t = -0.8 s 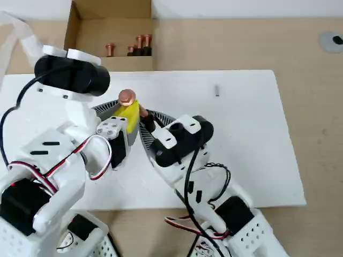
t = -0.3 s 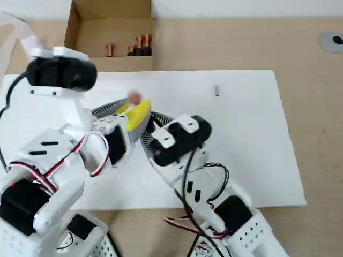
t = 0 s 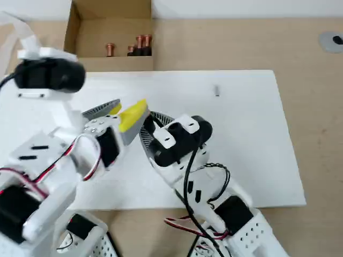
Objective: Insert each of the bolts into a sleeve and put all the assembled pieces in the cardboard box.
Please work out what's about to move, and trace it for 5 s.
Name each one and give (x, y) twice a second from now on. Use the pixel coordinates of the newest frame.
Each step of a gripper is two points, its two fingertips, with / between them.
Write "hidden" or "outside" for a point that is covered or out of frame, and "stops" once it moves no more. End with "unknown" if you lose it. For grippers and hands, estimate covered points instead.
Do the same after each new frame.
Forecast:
black sleeve: (149, 124) hidden hidden hidden hidden hidden (139, 53) stops
short copper bolt in black sleeve: (131, 54) (131, 54) hidden hidden hidden (121, 53) stops
long copper bolt in black sleeve: (139, 47) (139, 47) hidden hidden hidden (130, 47) stops
left gripper: (120, 100)/(145, 99) (63, 92)/(71, 91) (39, 103)/(45, 103) (40, 110)/(46, 110) (44, 123)/(52, 123) (49, 135)/(55, 135) (58, 141)/(64, 140) (65, 151)/(70, 151) (71, 161)/(76, 160) stops
right gripper: (139, 120)/(148, 111) (138, 73)/(146, 66) (130, 43)/(139, 39) (133, 47)/(142, 44) (133, 49)/(146, 45) (136, 47)/(152, 42) (158, 43)/(174, 37) (193, 104)/(208, 100) (196, 150)/(209, 145) (192, 165)/(203, 160) (191, 167)/(202, 162)

